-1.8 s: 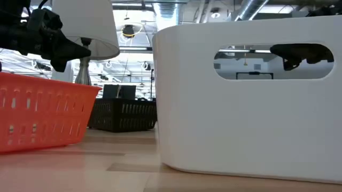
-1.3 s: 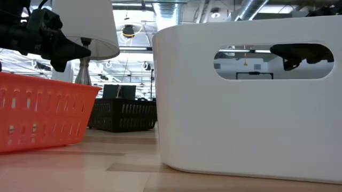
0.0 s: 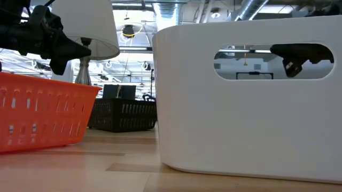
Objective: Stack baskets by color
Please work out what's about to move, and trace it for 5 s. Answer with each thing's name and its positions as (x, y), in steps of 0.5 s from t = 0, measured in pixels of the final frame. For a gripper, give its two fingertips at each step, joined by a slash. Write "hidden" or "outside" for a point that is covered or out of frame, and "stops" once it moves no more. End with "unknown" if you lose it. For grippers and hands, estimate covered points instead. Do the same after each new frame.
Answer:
white plastic basket: hidden hidden hidden hidden hidden hidden hidden hidden hidden (24, 104) (30, 92)
robot's left gripper: (90, 53)/(90, 53) (90, 50)/(90, 50) (90, 15)/(88, 8) (99, 5)/outside (56, 41)/(55, 35) (60, 54)/(52, 49) (50, 67)/(38, 62) (36, 93)/(24, 90) (36, 96)/(31, 94) (27, 102)/(27, 102) (42, 78)/(42, 78)
robot's right gripper: (272, 56)/(270, 59) (271, 52)/(269, 56) (272, 23)/(268, 31) (278, 2)/(270, 17) (271, 14)/(264, 29) (274, 19)/(266, 33) (274, 20)/(266, 34) (274, 20)/(266, 34) (274, 21)/(266, 33) (276, 26)/(269, 38) (277, 27)/(269, 38)

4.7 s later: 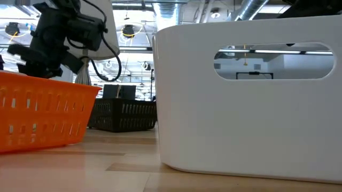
white plastic basket: (262, 100) (262, 100) (262, 100) (262, 100) (262, 100) (262, 100) (252, 100) (240, 98) (222, 98) (166, 99) (125, 100)
white plastic basket: (24, 104) (33, 84) (71, 47) (109, 10) (161, 1) (201, 0) (210, 4) (197, 8) (179, 11) (145, 36) (122, 59)
orange slotted basket: (37, 112) (37, 112) (37, 112) (37, 112) (37, 112) (37, 112) (37, 112) (37, 112) (37, 112) (36, 112) (29, 112)
robot's left gripper: (28, 98)/(28, 98) (54, 63)/(54, 63) (80, 27)/(80, 27) (122, 1)/(122, 1) outside (202, 13)/(202, 13) (211, 15)/(211, 15) (208, 8)/(208, 8) (201, 14)/(201, 14) (192, 46)/(192, 46) (182, 67)/(182, 67)
robot's right gripper: (276, 26)/(269, 38) (277, 26)/(269, 38) (276, 27)/(269, 38) (276, 27)/(269, 38) (276, 27)/(269, 38) (279, 32)/(272, 43) (281, 35)/(274, 45) stops

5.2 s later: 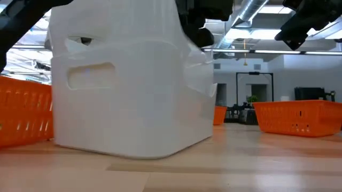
white plastic basket: (133, 100) (129, 100) (130, 101) (130, 101) (130, 101) (130, 101) (129, 101) (127, 101) (124, 101) stops
white plastic basket: (130, 65) (128, 73) (130, 81) (130, 81) (130, 81) (130, 81) (129, 81) (127, 81) (124, 81) stops
orange slotted basket: (17, 111) (15, 111) (15, 111) (15, 111) (15, 111) (15, 111) (14, 111) (14, 111) (10, 111) stops
robot's left gripper: (183, 72)/(183, 72) (186, 74)/(177, 72) (188, 42)/(180, 39) outside outside outside outside outside outside (224, 12)/outside (251, 70)/(268, 61)
robot's right gripper: (281, 35)/(274, 45) (281, 36)/(274, 45) (278, 39)/(274, 49) outside outside outside outside (336, 128)/(326, 133) (300, 25)/(292, 43) outside outside

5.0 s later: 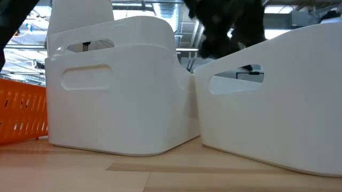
white plastic basket: (124, 101) (124, 101) (112, 102) (103, 103) stops
white plastic basket: (124, 81) (124, 81) (113, 85) (104, 87) stops
white plastic basket: (291, 103) (286, 103) (271, 100) (241, 70) (181, 0) (139, 4) (120, 14) (116, 28) (111, 33) (109, 33) (106, 40)
orange slotted basket: (10, 111) (10, 111) (7, 111) (3, 111) stops
robot's left gripper: (251, 70)/(268, 61) (242, 92)/(253, 91) (237, 110)/(240, 109) (254, 59)/(254, 59) (166, 5)/(166, 5) (120, 4)/(120, 4) (109, 27)/(109, 27) (110, 47)/(110, 47) (103, 51)/(103, 51) (102, 48)/(102, 48) (99, 64)/(99, 64)

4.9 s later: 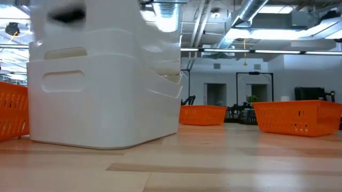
white plastic basket: (103, 103) (110, 102) (102, 102) (101, 102) (100, 102) (100, 102) (99, 102) (99, 102) (100, 102) (100, 102) (117, 102)
white plastic basket: (104, 86) (111, 85) (103, 83) (102, 83) (101, 83) (101, 83) (100, 84) (100, 85) (101, 85) (102, 85) (118, 83)
white plastic basket: (105, 42) (110, 33) (102, 38) (102, 39) (102, 40) (102, 45) (101, 54) (101, 63) (103, 66) (104, 67) (119, 64)
robot's left gripper: (99, 59)/(99, 59) (106, 52)/(106, 52) (97, 54)/(97, 54) (100, 54)/(100, 54) (98, 56)/(98, 56) (94, 62)/(94, 62) (92, 71)/(92, 71) (99, 71)/(105, 67) (95, 38)/(104, 28) (66, 57)/(70, 54) (78, 83)/(83, 77)

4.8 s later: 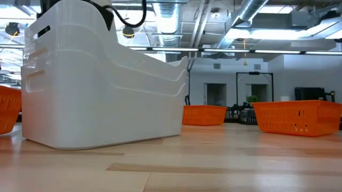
white plastic basket: (100, 102) (141, 100) (160, 100) (170, 99) (181, 99) (199, 99) (230, 99) (249, 99) stops
white plastic basket: (102, 85) (142, 81) (160, 78) (171, 76) (181, 74) (200, 73) (231, 72) (250, 71) stops
white plastic basket: (104, 67) (142, 60) (161, 57) (172, 53) (182, 49) (200, 46) (231, 44) (250, 43) stops
robot's left gripper: (66, 76)/(70, 74) (107, 76)/(116, 65) (117, 71)/(126, 59) (99, 75)/(106, 65) (114, 98)/(121, 88) (150, 91)/(161, 75) (177, 72)/(188, 52) (137, 20)/(144, 6) (104, 68)/(110, 65) (88, 90)/(96, 90) (88, 90)/(96, 90)
robot's right gripper: outside outside (249, 18)/(252, 30) (237, 15)/(241, 27) (214, 6)/(218, 19) outside (218, 1)/(221, 10) (242, 53)/(247, 55) (244, 58)/(249, 59) (241, 55)/(246, 57) (238, 54)/(243, 56)

